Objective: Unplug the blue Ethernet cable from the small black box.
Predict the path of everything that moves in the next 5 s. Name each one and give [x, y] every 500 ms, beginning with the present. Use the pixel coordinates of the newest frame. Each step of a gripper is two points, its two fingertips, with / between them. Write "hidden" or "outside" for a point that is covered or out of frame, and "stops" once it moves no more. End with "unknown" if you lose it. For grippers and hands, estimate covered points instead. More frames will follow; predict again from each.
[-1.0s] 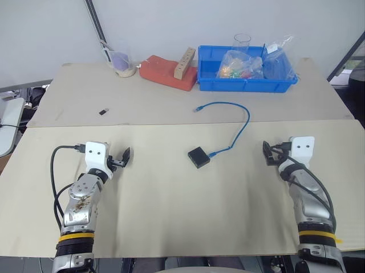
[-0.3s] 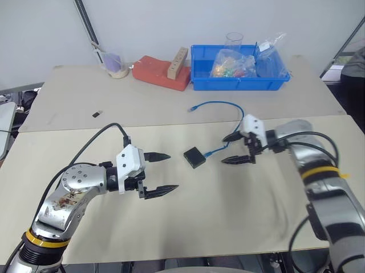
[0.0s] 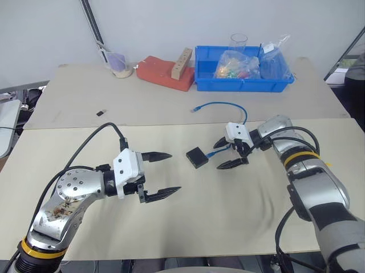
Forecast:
small black box: [197, 158] [196, 156] [193, 133] [181, 133] [179, 138] [182, 144] [183, 145] [186, 149] [173, 150] [164, 145] [158, 133]
blue Ethernet cable: [228, 126] [226, 128] [228, 119] [222, 119] [220, 122] [219, 125] [221, 126] [225, 130] [243, 137] [252, 140] [257, 142]
left gripper: [182, 187]/[173, 156] [181, 185]/[172, 154] [174, 147]/[162, 138] [188, 143]/[178, 135] [187, 142]/[183, 138] [189, 149]/[186, 143] [189, 151]/[186, 144] [192, 154]/[190, 147] [180, 156]/[177, 149] [170, 149]/[167, 143] [164, 135]/[158, 131]
right gripper: [216, 168]/[213, 148] [208, 161]/[208, 157] [205, 136]/[205, 134] [196, 138]/[195, 132] [194, 148]/[193, 133] [198, 156]/[197, 140] [194, 159]/[194, 145] [196, 157]/[196, 152] [229, 164]/[229, 161] [223, 159]/[228, 149] [200, 147]/[210, 126]

